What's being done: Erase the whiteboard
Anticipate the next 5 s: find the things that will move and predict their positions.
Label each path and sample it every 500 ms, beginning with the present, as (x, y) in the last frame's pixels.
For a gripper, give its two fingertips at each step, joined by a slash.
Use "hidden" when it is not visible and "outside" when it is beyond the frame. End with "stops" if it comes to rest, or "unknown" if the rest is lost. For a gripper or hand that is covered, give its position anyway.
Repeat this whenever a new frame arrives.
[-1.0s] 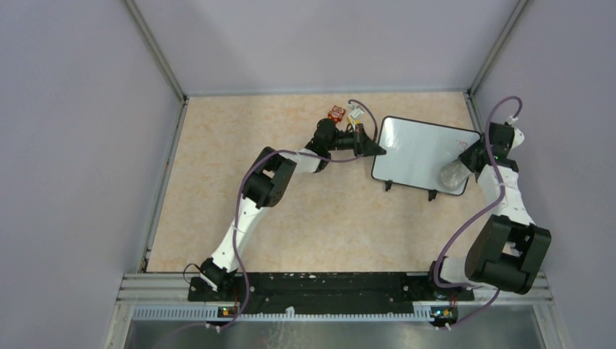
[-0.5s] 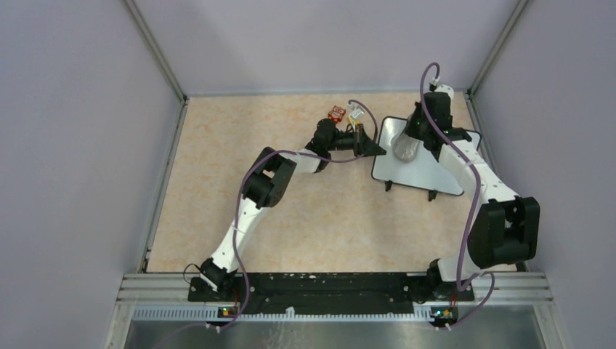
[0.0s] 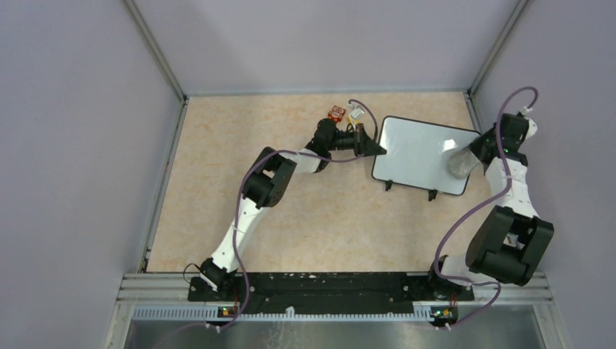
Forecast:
grey wiping pad: (463, 161) (429, 143) (453, 153) (406, 158) (390, 163) (427, 179) (384, 160) (409, 173) (411, 184) (388, 202) (376, 223)
robot's left gripper: (385, 151)/(385, 151) (385, 151)/(385, 151) (385, 151)/(385, 151) (384, 151)/(384, 151) (383, 151)/(383, 151) (383, 151)/(383, 151) (383, 151)/(383, 151) (383, 151)/(383, 151) (368, 155)/(372, 159) (345, 143)/(352, 148) (304, 150)/(316, 154)
robot's right gripper: (472, 145)/(472, 146) (436, 131)/(436, 131) (457, 134)/(457, 134) (423, 139)/(424, 140) (393, 146)/(394, 147) (431, 163)/(432, 164) (383, 142)/(384, 142) (416, 158)/(417, 158) (411, 164)/(412, 164) (377, 189)/(377, 189) (361, 216)/(362, 216)

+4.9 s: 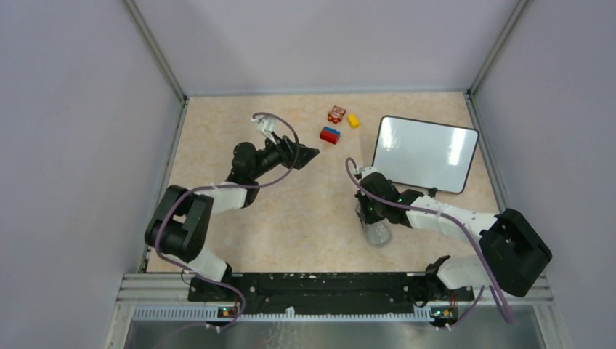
grey wiping pad: (374, 227) (389, 198) (426, 179) (465, 167) (457, 169) (443, 161) (455, 160) (420, 156) (414, 172) (392, 200) (369, 225)
robot's left gripper: (306, 145)/(318, 150) (300, 164)/(314, 170) (361, 149)/(371, 156) (380, 159)/(385, 163) (388, 166)/(388, 166) (387, 163)/(387, 163) (387, 163)/(387, 163) (386, 162)/(386, 162) (381, 163)/(383, 165) (365, 163)/(372, 166) (320, 159)/(331, 164)
robot's right gripper: (362, 216)/(363, 215) (370, 196)/(371, 196) (438, 147)/(439, 148) (479, 147)/(480, 148) (469, 157)/(470, 158) (441, 138)/(442, 138) (464, 144)/(464, 145) (421, 139)/(422, 140) (413, 156)/(414, 157) (392, 185)/(393, 185) (354, 216)/(366, 212)

